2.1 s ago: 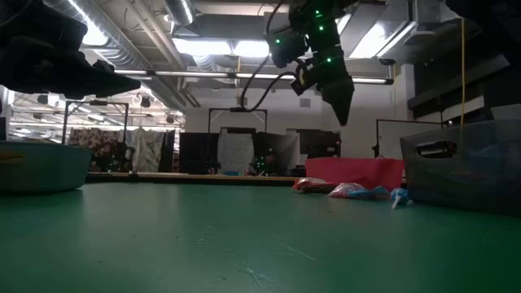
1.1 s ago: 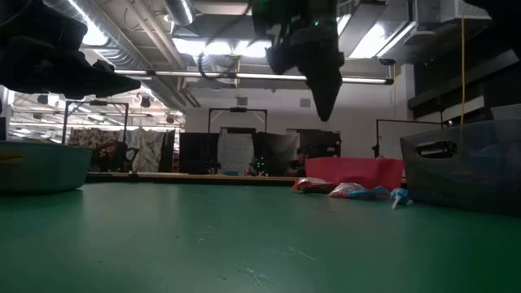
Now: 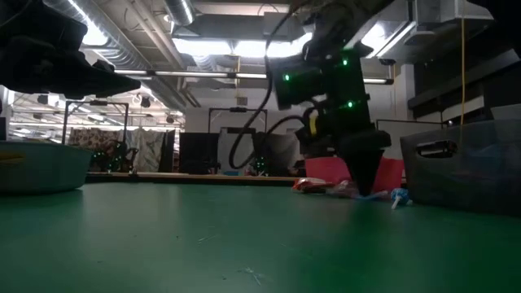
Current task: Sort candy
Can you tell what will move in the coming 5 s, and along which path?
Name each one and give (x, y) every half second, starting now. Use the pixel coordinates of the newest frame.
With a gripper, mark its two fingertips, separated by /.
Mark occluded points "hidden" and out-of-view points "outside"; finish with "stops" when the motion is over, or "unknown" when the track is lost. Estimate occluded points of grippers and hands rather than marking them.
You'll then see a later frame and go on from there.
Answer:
blue and red candy packet: (359, 191) (362, 190) (389, 123) (419, 70) (454, 81) (459, 104) (457, 160) stops
robot's right gripper: (366, 197)/(360, 190) (370, 200)/(369, 199) (343, 130)/(343, 131) (423, 75)/(422, 76) (461, 92)/(459, 92) (470, 93)/(455, 96) (452, 95)/(425, 101) (370, 96)/(343, 103) (392, 183)/(358, 180) (407, 206)/(372, 200) (409, 212)/(377, 206)

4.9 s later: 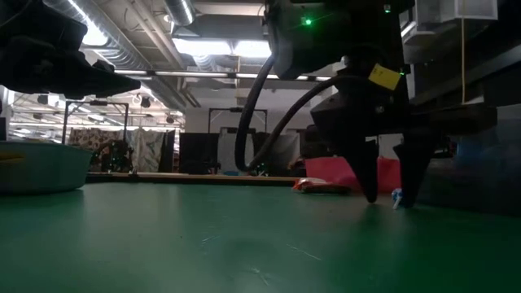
blue lollipop: (399, 197) (414, 146) (429, 96) (444, 46) hidden hidden hidden hidden hidden hidden hidden
robot's right gripper: (409, 212)/(375, 205) (396, 210)/(394, 210) (367, 187)/(367, 187) (411, 29)/(411, 30) outside outside outside outside (412, 102)/(403, 103) (351, 115)/(349, 113) (349, 150)/(353, 144)

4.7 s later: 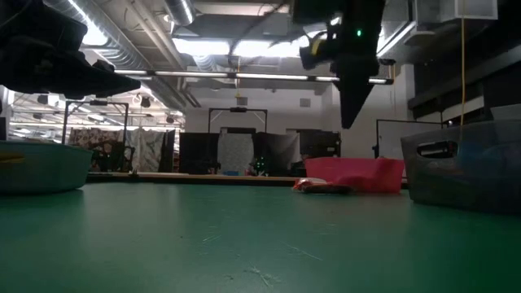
dark brown candy bar: (326, 189) (326, 189) (326, 189) (326, 189) (326, 189) (334, 177) (351, 145) hidden hidden hidden hidden
robot's right gripper: (345, 128)/(346, 125) (346, 160)/(351, 157) (334, 172)/(337, 168) (341, 194)/(344, 187) (345, 199)/(347, 196) (348, 196)/(348, 196) (369, 153)/(368, 153) outside outside stops

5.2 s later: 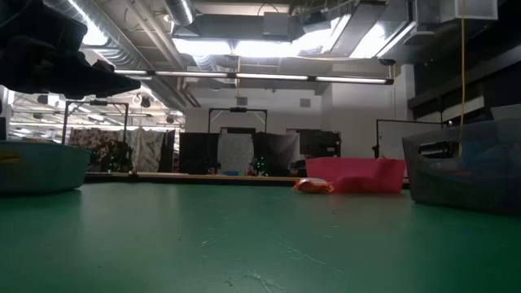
orange wrapped candy: (313, 186) (313, 186) (313, 186) (313, 186) (313, 186) (313, 186) (313, 186) (314, 186) (314, 179) (313, 143) (323, 111)
robot's right gripper: outside outside (297, 97)/(301, 102) (285, 113)/(293, 115) (292, 127)/(296, 126) (292, 136)/(291, 134) (298, 181)/(295, 174) (303, 195)/(300, 189) (304, 194)/(302, 191) (293, 145)/(292, 145) (325, 119)/(323, 118)

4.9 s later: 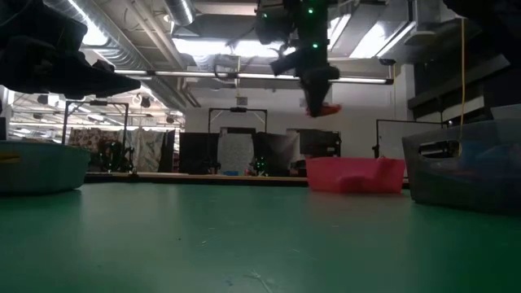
robot's right gripper: (313, 117)/(312, 116) (337, 127)/(335, 125) (345, 126)/(341, 123) (343, 125)/(343, 125) (373, 92)/(373, 92) (441, 101)/(441, 101) (435, 37)/(435, 37) outside/(417, 0) (407, 55)/(407, 55) (412, 82)/(412, 82) (405, 82)/(405, 82)

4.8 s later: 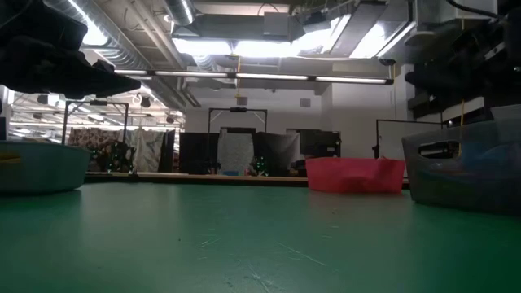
robot's right gripper: (407, 78)/(407, 78) (399, 90)/(399, 90) (395, 109)/(395, 109) (399, 101)/(399, 101) (399, 97)/(399, 97) (403, 101)/(403, 101) (415, 102)/(415, 102) (411, 95)/(411, 95) (410, 96)/(410, 97) (411, 88)/(411, 88) (413, 77)/(413, 77)

